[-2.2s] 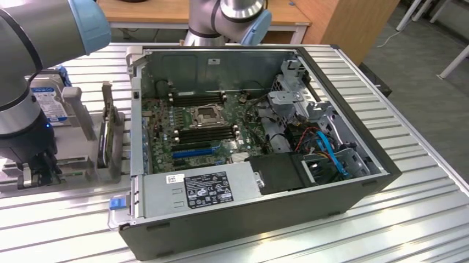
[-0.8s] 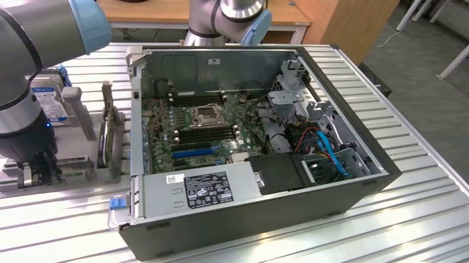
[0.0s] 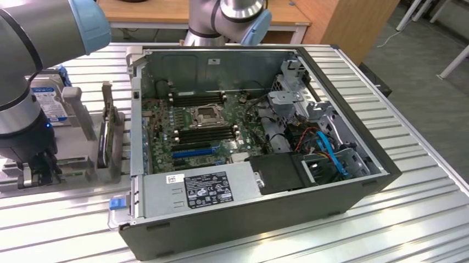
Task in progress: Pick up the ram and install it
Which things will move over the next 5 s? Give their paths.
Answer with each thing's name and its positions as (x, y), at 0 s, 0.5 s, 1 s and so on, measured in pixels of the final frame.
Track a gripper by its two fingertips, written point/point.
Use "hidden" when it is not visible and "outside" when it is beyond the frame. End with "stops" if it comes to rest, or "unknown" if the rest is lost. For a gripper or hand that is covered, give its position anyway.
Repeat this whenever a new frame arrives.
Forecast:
green RAM stick: (41, 179) (41, 179) (41, 178) (41, 178) (40, 178) (37, 173) (31, 167) (25, 160) (20, 151) (14, 143) (9, 134)
gripper: (56, 175)/(55, 181) (56, 175)/(55, 181) (55, 177)/(55, 179) (55, 177)/(55, 178) (55, 176)/(54, 178) (50, 170)/(50, 172) (45, 164)/(45, 166) (40, 157)/(39, 159) (34, 150)/(34, 151) (28, 141)/(27, 143) (21, 133)/(20, 135)

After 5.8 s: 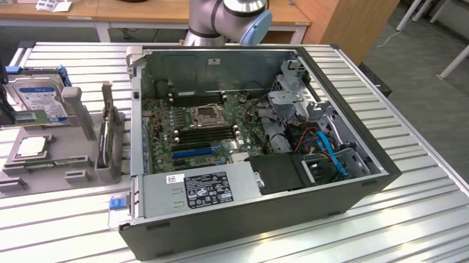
green RAM stick: (0, 120) (2, 120) (8, 119) (17, 118) (35, 117) (53, 116) (70, 115) (87, 113) (103, 111) (119, 110) (133, 108)
gripper: (9, 118)/(8, 120) (10, 118)/(9, 120) (21, 117)/(21, 119) (36, 116)/(35, 118) (52, 115)/(52, 117) (69, 114)/(69, 116) (85, 112)/(85, 114) (101, 111)/(101, 113) (116, 110)/(116, 111) (131, 108)/(131, 110) (145, 107)/(145, 109)

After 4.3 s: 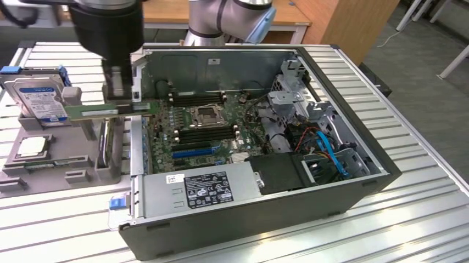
green RAM stick: (113, 110) (127, 108) (142, 107) (156, 105) (169, 104) (183, 102) (197, 101) (210, 100) (221, 99) (227, 99) (227, 99)
gripper: (125, 109)/(125, 111) (139, 108)/(139, 109) (153, 106)/(153, 108) (167, 105)/(167, 107) (180, 104)/(181, 105) (193, 102)/(194, 104) (206, 101)/(206, 103) (218, 100)/(219, 102) (230, 99)/(231, 101) (234, 99)/(235, 100) (234, 99)/(235, 100)

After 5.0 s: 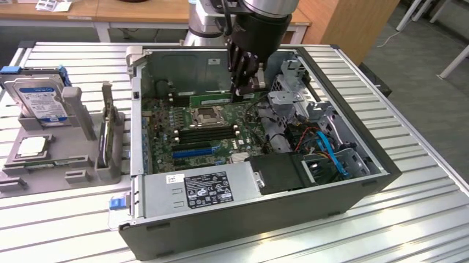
green RAM stick: (227, 99) (227, 99) (227, 98) (226, 96) (224, 93) (222, 90) (220, 87) (218, 85) (217, 84) (217, 85) (217, 88)
gripper: (234, 99)/(235, 100) (234, 99)/(235, 100) (234, 99)/(235, 100) (233, 96)/(234, 98) (232, 94)/(233, 95) (230, 90)/(231, 92) (229, 87)/(229, 88) (228, 84)/(228, 86) (228, 84)/(228, 85) (227, 85)/(228, 87) (227, 89)/(227, 90)

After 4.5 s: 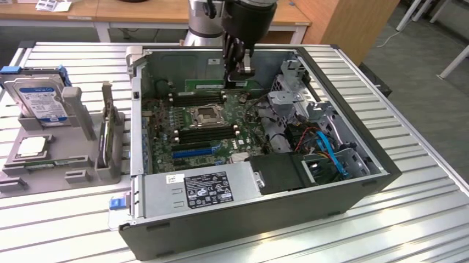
green RAM stick: (217, 85) (217, 88) (214, 92) (209, 96) (208, 98) (207, 100) (206, 102) (205, 104) stops
gripper: (227, 85)/(228, 87) (227, 89)/(227, 90) (226, 92)/(226, 94) (219, 96)/(219, 97) (216, 99)/(216, 100) (215, 101)/(216, 102) (215, 104)/(216, 105) stops

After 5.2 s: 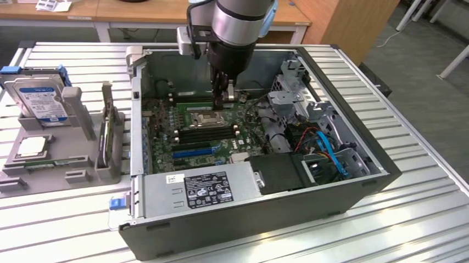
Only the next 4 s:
green RAM stick: (207, 107) (206, 110) (206, 113) (206, 116) (206, 119) (206, 122) stops
gripper: (215, 107)/(216, 108) (215, 110)/(215, 111) (215, 113)/(215, 114) (214, 116)/(215, 117) (214, 118)/(214, 120) (214, 121)/(214, 122) stops

